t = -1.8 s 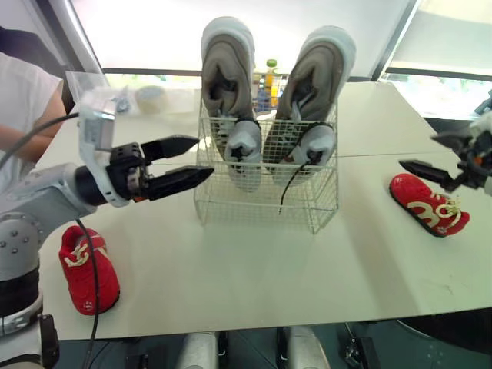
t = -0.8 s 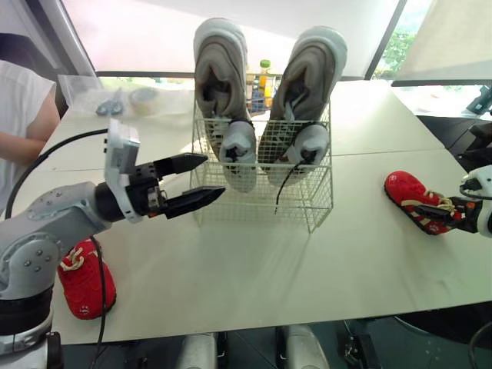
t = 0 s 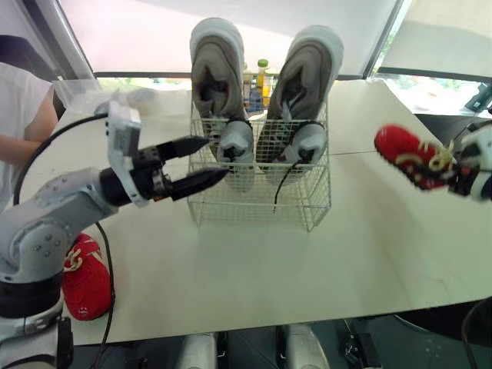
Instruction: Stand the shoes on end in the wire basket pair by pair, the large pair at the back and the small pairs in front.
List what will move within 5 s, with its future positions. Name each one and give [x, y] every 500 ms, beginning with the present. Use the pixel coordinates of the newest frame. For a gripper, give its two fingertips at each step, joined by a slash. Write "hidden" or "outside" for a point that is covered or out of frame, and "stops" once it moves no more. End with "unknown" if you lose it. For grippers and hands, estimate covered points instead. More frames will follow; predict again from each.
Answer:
small red shoe with cream laces: [415, 158] [350, 136] [286, 114] [262, 112] [252, 96] [255, 79] [263, 73] [281, 112] [299, 151] [302, 178] [299, 184]
left gripper: [210, 141]/[230, 170] [209, 116]/[229, 137] [208, 91]/[228, 105] [215, 107]/[232, 111] [209, 104]/[223, 103] [211, 94]/[223, 90] [213, 89]/[225, 83] [207, 103]/[219, 105] [201, 117]/[212, 126] [200, 123]/[212, 136] [205, 127]/[218, 140]
right gripper: [411, 168]/[434, 155] [349, 152]/[366, 128] [288, 136]/[297, 101] [275, 134]/[283, 92] [305, 130]/[322, 84] [294, 95]/[301, 62] [277, 70]/[274, 50] [289, 110]/[289, 88] [300, 151]/[303, 126] [301, 180]/[304, 155] [294, 198]/[298, 160]

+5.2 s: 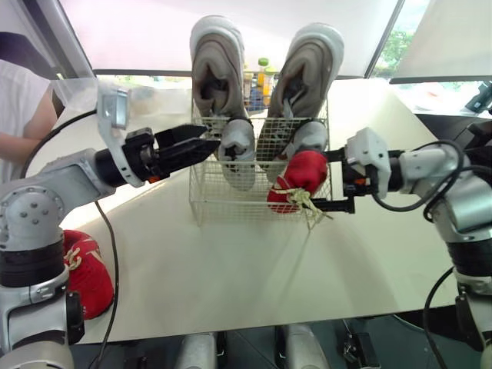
small red shoe with cream laces: [298, 181] [305, 178] [308, 182] [301, 182] stops
small red shoe with cream laces: [81, 276] [81, 276] [81, 276] [74, 283] [68, 288] [77, 235] [86, 183] [121, 150] [196, 145] [217, 149] [229, 160]
left gripper: [208, 128]/[221, 142] [196, 140]/[211, 156] [132, 161]/[156, 174] [9, 243]/[38, 236] [37, 261]/[52, 244] [48, 209]/[64, 212] [59, 157]/[77, 180] [96, 123]/[115, 150] [171, 119]/[189, 123] [193, 125]/[209, 128] [213, 137]/[223, 148]
right gripper: [291, 204]/[296, 157] [339, 174]/[341, 127] [312, 144]/[316, 83] [280, 176]/[263, 118] [275, 175]/[257, 117] [278, 174]/[263, 115] [281, 172]/[269, 114] [284, 171]/[275, 113] [288, 170]/[282, 112] [291, 171]/[285, 113] [293, 171]/[287, 115]

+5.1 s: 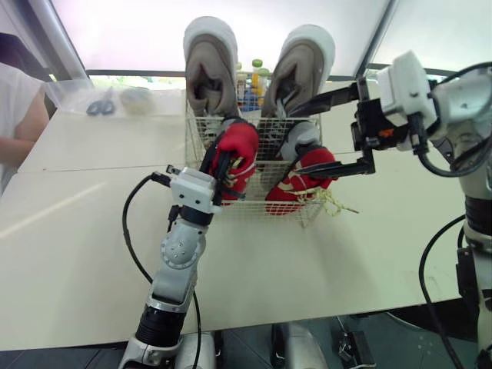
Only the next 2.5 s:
small red shoe with cream laces: [232, 163] [227, 170] [221, 176] [216, 181] [210, 181] [204, 181]
left gripper: [218, 139]/[227, 152] [198, 148]/[219, 162] [179, 156]/[212, 171] [162, 164]/[202, 180] [151, 166]/[184, 189] [141, 169]/[166, 199]
right gripper: [293, 171]/[288, 115] [295, 170]/[289, 113] [296, 169]/[291, 111] [299, 167]/[294, 109] [306, 163]/[304, 107] [313, 158]/[314, 105]

